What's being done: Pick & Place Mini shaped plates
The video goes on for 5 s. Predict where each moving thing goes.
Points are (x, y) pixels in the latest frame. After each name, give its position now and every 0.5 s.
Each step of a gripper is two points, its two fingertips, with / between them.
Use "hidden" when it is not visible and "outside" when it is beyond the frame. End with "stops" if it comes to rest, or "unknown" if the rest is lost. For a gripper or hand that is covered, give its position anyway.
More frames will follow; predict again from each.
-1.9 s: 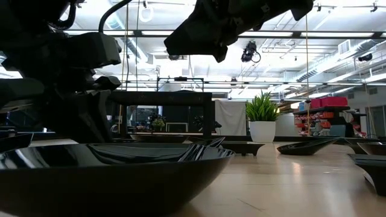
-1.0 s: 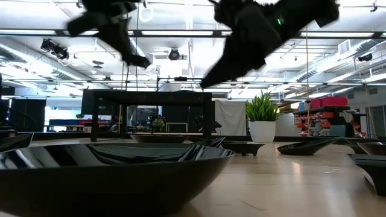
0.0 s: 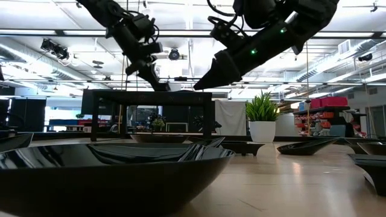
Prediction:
black mini bowl: (159, 139) (159, 139) (159, 139) (159, 139) (159, 139) (158, 139) (157, 139) (151, 139) stops
robot's left gripper: (159, 86)/(159, 86) (155, 91)/(155, 92) (155, 92)/(155, 93) (160, 82)/(159, 82) (151, 88)/(151, 88) (155, 62)/(155, 62) (140, 54)/(140, 54) (120, 45)/(120, 45) (108, 76)/(108, 76) (112, 81)/(112, 81) (117, 80)/(117, 80)
robot's right gripper: (194, 88)/(196, 87) (194, 88)/(196, 87) (194, 87)/(196, 86) (193, 86)/(196, 85) (196, 83)/(198, 83) (210, 89)/(208, 91) (194, 133)/(193, 135) (156, 107)/(156, 113) (178, 112)/(165, 104) (178, 135)/(167, 125) (181, 142)/(171, 133)

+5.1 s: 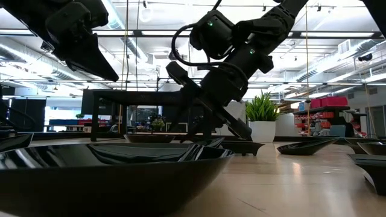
black mini bowl: (150, 139) (153, 120) (156, 101) (164, 76) (183, 49) (185, 86) (186, 91) hidden hidden hidden hidden
black leaf-shaped mini plate: (202, 142) (200, 142) (198, 141) (197, 140) stops
robot's left gripper: (118, 79)/(118, 79) (120, 76)/(120, 76) (120, 76)/(120, 76) (119, 77)/(119, 77) (128, 75)/(129, 75) (132, 80)/(132, 80) (137, 78)/(137, 77) stops
robot's right gripper: (181, 142)/(170, 132) (177, 150)/(172, 145) (160, 130)/(160, 129) (187, 66)/(187, 66) (185, 47)/(185, 47) (188, 84)/(188, 84) (188, 87)/(187, 85) (181, 76)/(180, 74) (184, 46)/(184, 47) (221, 119)/(222, 120) (220, 145)/(220, 145)

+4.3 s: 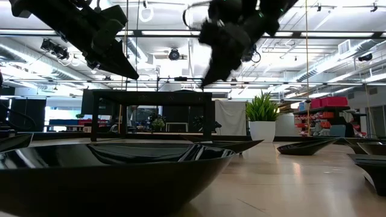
black leaf-shaped mini plate: (197, 140) (194, 140) (192, 140) (190, 140) (185, 140) (176, 140) (168, 140) (156, 139) (127, 139) (102, 139) (102, 138)
robot's left gripper: (138, 78)/(138, 78) (138, 80)/(139, 79) (125, 88)/(126, 87) (104, 105)/(105, 104) (120, 121)/(126, 118) (121, 127)/(127, 126) (128, 123)/(134, 121) (108, 136)/(113, 135) (85, 125)/(90, 124) (68, 120)/(75, 117) (93, 131)/(100, 126)
robot's right gripper: (200, 87)/(200, 87) (223, 135)/(225, 136) (204, 139)/(204, 139) (159, 135)/(159, 135) (180, 89)/(180, 89) (205, 128)/(210, 130) (191, 146)/(198, 146) (167, 144)/(175, 144) (136, 142)/(144, 143) (129, 125)/(137, 128) (181, 108)/(185, 111)

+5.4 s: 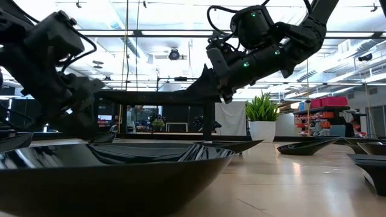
black leaf-shaped mini plate: (101, 138) (113, 114) (125, 90) (136, 66) (132, 79) (129, 87) hidden hidden hidden hidden hidden
robot's left gripper: (91, 141)/(98, 137) (92, 143)/(97, 141) (130, 100)/(130, 100) (131, 66)/(132, 66) (126, 83)/(126, 83) (126, 90)/(127, 90) (127, 94)/(130, 93) (129, 86)/(132, 85) (129, 93)/(130, 93) (131, 88)/(131, 88) (132, 97)/(133, 97)
robot's right gripper: (181, 96)/(185, 100) (181, 96)/(185, 100) (182, 97)/(186, 101) (181, 96)/(185, 99) (180, 93)/(184, 98) (179, 92)/(183, 96) (179, 91)/(183, 96) (179, 91)/(183, 96) (176, 81)/(180, 87) stops

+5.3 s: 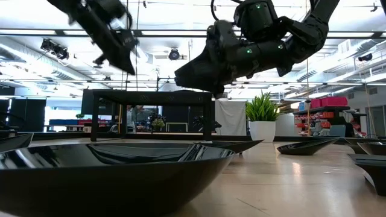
black teardrop mini plate: (305, 147) (305, 147) (303, 147) (300, 148) (299, 145) (243, 82) (218, 78) (212, 79) (204, 76) (187, 68) (161, 50)
robot's left gripper: (135, 74)/(135, 74) (137, 54)/(138, 54) (144, 71)/(144, 71) (146, 78)/(146, 79) (146, 78)/(146, 78) (173, 61)/(174, 60) (198, 79)/(203, 64) (205, 78)/(208, 70) (206, 75)/(206, 74) (201, 82)/(201, 81) (164, 51)/(165, 51)
robot's right gripper: (175, 74)/(176, 82) (225, 72)/(219, 79) (349, 108)/(319, 114) (330, 147)/(314, 142) (319, 153)/(314, 151) (257, 85)/(256, 84) (229, 86)/(228, 85) (225, 86)/(224, 86) (220, 81)/(219, 80) (205, 53)/(200, 44) (207, 33)/(208, 29)

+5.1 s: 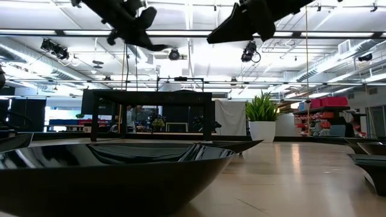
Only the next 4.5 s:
black teardrop mini plate: (156, 47) (144, 74) (133, 88) hidden hidden hidden hidden hidden hidden hidden
robot's left gripper: (154, 49)/(154, 49) (135, 76)/(135, 76) (129, 87)/(130, 87) (131, 92)/(132, 92) (127, 93)/(129, 93) (126, 90)/(131, 90) (128, 91)/(129, 91) (130, 90)/(131, 90) (129, 90)/(130, 90) (130, 94)/(130, 93)
robot's right gripper: (208, 41)/(209, 38) (203, 39)/(204, 39) (203, 39)/(204, 39) (203, 40)/(204, 40) (201, 36)/(202, 36) stops

